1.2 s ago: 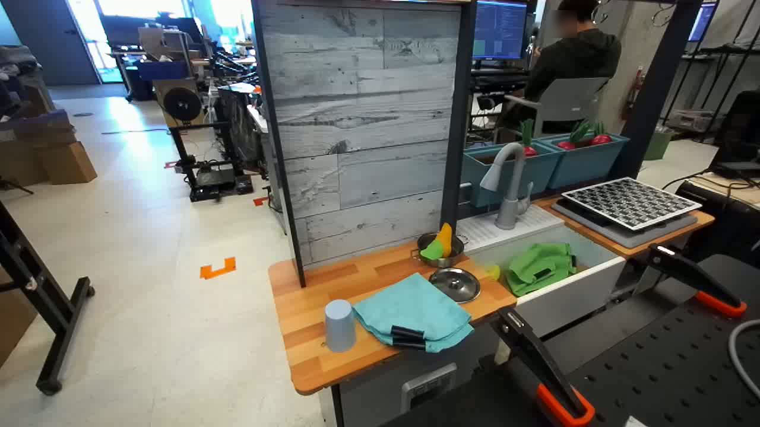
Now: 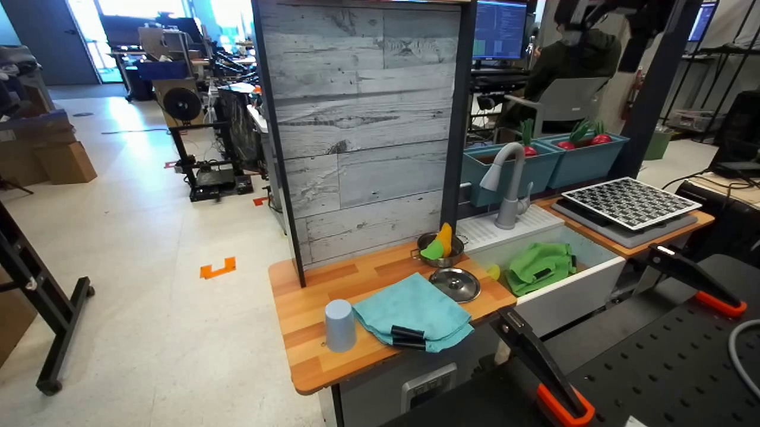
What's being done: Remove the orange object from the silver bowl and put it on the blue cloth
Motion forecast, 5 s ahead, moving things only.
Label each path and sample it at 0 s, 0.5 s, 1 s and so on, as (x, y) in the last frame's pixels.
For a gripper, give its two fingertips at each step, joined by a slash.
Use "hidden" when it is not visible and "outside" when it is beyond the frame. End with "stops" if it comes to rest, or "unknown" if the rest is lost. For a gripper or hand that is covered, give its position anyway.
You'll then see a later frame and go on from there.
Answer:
orange toy carrot with green leaves: (441, 243) (441, 243) (441, 243) (441, 243) (441, 243) (441, 243) (441, 245) (444, 242) (441, 236) (422, 252) (410, 283)
gripper: (624, 75)/(571, 73) (540, 169)/(491, 169) (501, 219)/(455, 218) (475, 226)/(433, 222) (460, 234)/(428, 231) (459, 237)/(426, 234) (450, 240)/(440, 239) (447, 237)/(444, 237) (446, 221)/(443, 221) (420, 239)/(417, 240) (403, 270)/(400, 271)

